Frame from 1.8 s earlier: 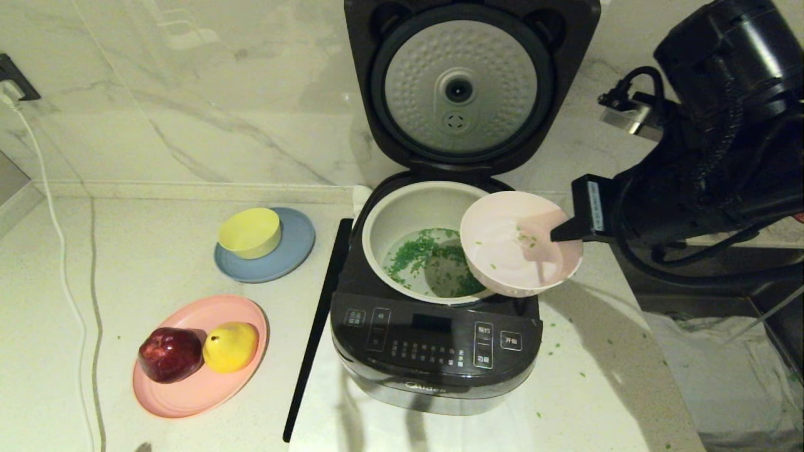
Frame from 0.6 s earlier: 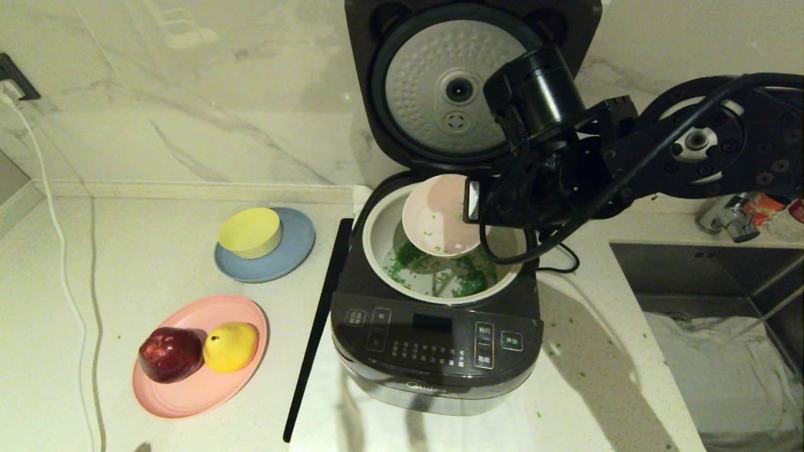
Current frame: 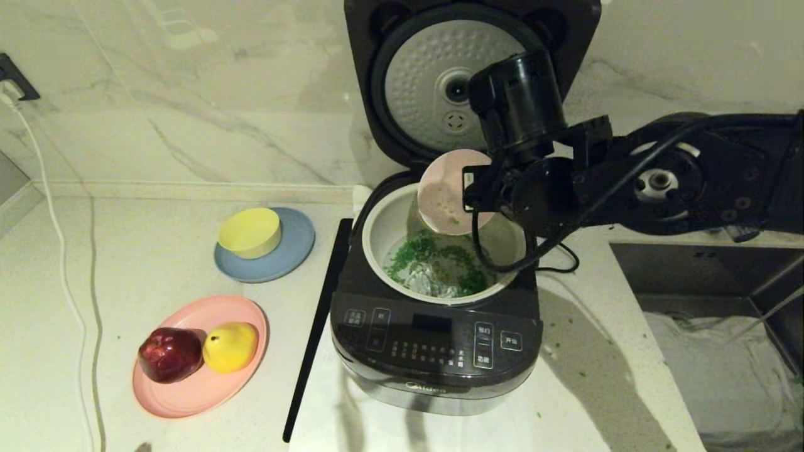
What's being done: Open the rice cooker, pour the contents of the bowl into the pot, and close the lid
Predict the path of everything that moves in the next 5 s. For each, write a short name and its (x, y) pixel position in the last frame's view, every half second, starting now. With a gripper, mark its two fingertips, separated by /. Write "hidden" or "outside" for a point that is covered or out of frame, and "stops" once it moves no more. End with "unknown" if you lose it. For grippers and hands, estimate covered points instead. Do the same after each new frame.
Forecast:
pink bowl: (460, 193) (453, 182) (446, 171) (437, 173) (432, 174) (430, 174) (430, 170) (433, 160) (433, 170) (444, 143) (477, 148)
robot's right gripper: (492, 184)/(494, 184) (477, 167)/(479, 166) (483, 148)/(486, 147) (468, 163)/(470, 162) (463, 161)/(465, 160) (460, 160)/(462, 159) (460, 156)/(462, 155) (465, 145)/(467, 145) (466, 152)/(468, 151) (474, 129)/(477, 128) (505, 109)/(508, 108)

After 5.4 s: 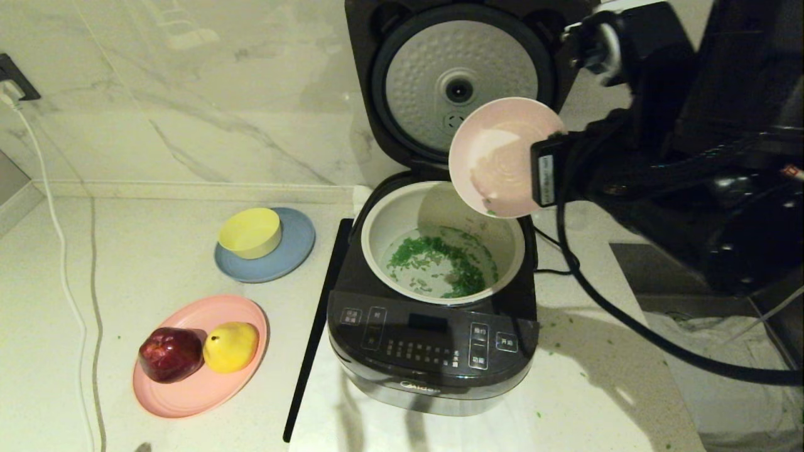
pink bowl: (509, 158) (639, 236) (671, 305) (625, 331) (597, 321) (581, 324) stops
robot's right gripper: (549, 140)/(552, 140) (693, 228)/(695, 228) (693, 317)/(695, 318) (646, 339)/(648, 340) (619, 325)/(621, 326) (603, 333)/(605, 333) (597, 312)/(627, 327) (672, 292)/(701, 308) (753, 291)/(754, 291) (795, 277)/(796, 278) (790, 257)/(791, 257)

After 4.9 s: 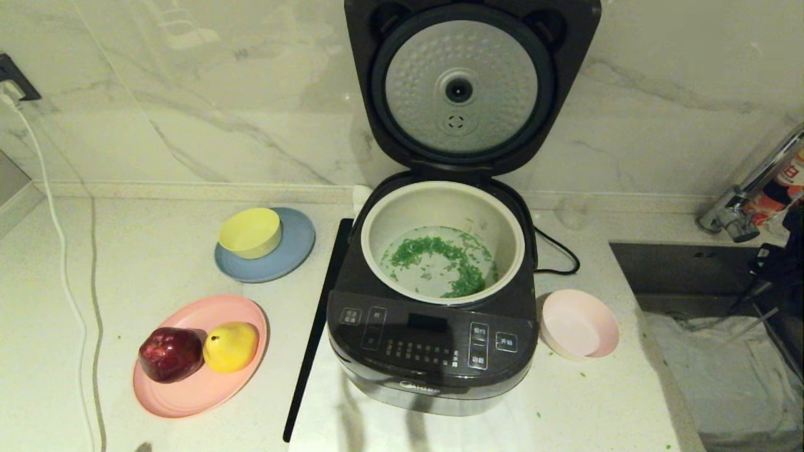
robot's right gripper: (791, 262)/(793, 263) (786, 241)/(787, 241) (769, 234)/(771, 234) (757, 229)/(758, 229) (756, 217)/(757, 217) (754, 212)/(755, 212) (752, 210)/(753, 210) (775, 184)/(776, 184) (759, 132)/(760, 132) (703, 71)/(704, 71) (638, 76)/(638, 77)

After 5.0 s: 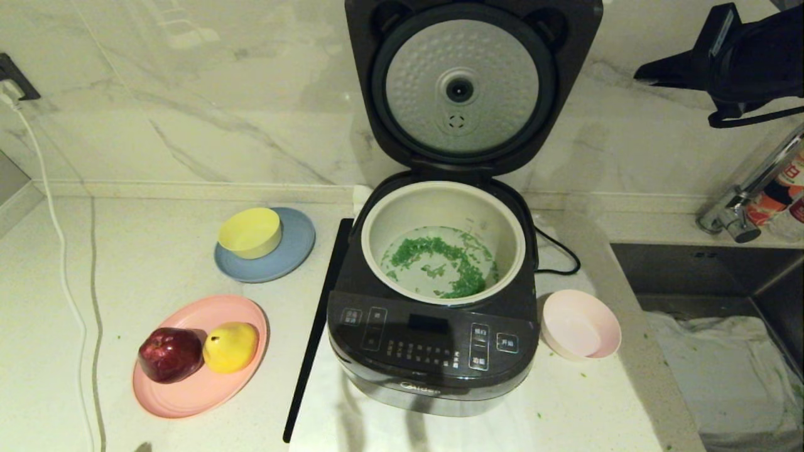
robot's right gripper: (638, 76)/(638, 77) (612, 72)/(613, 72) (575, 76)/(575, 76) (563, 79)/(564, 80) (575, 65)/(575, 66) (567, 75)/(568, 75) (556, 81)/(556, 81) (550, 84)/(550, 85) (553, 77)/(553, 78) (552, 79)/(553, 80) (541, 90)/(541, 90)

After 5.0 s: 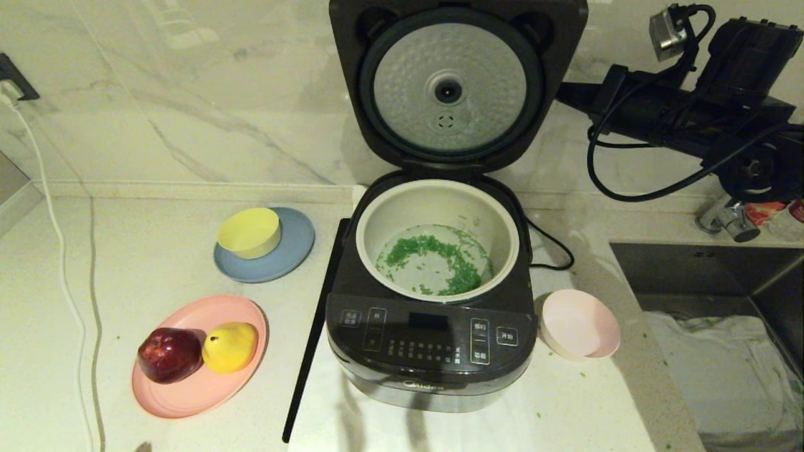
rice cooker lid: (454, 78) (452, 81) (451, 103) (449, 131) (445, 161) (441, 197) (436, 232) (435, 234) (435, 236) (435, 235) (436, 227)
robot's right gripper: (541, 90)/(541, 90) (538, 88)/(538, 88) (544, 72)/(544, 73) (546, 100)/(546, 101) (537, 146)/(537, 147) (529, 214)/(529, 215) (504, 255)/(504, 255) (490, 278)/(491, 278) (486, 279)/(487, 280) (487, 260)/(487, 260) (495, 222)/(495, 223)

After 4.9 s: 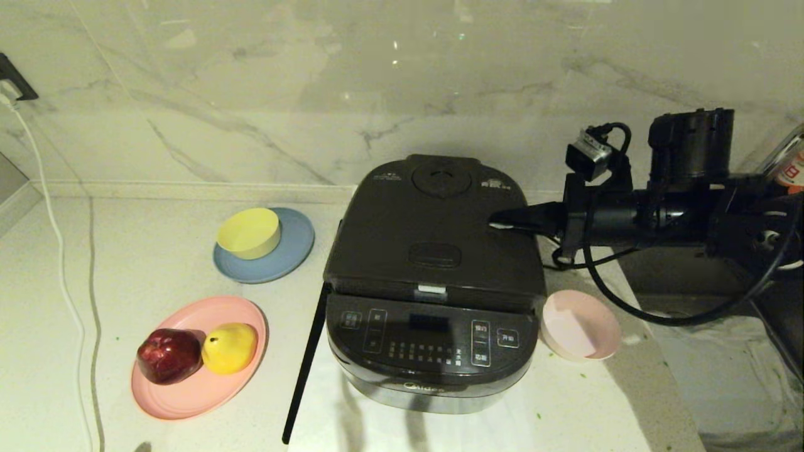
robot's left gripper: outside outside outside outside outside outside (143, 115)/(144, 114) (357, 180)/(357, 179) (386, 204)/(387, 203) (387, 209)/(387, 208) (379, 221)/(379, 220)
robot's right gripper: (494, 225)/(494, 225) (493, 223)/(493, 223) (494, 237)/(494, 238) (493, 247)/(493, 248) stops

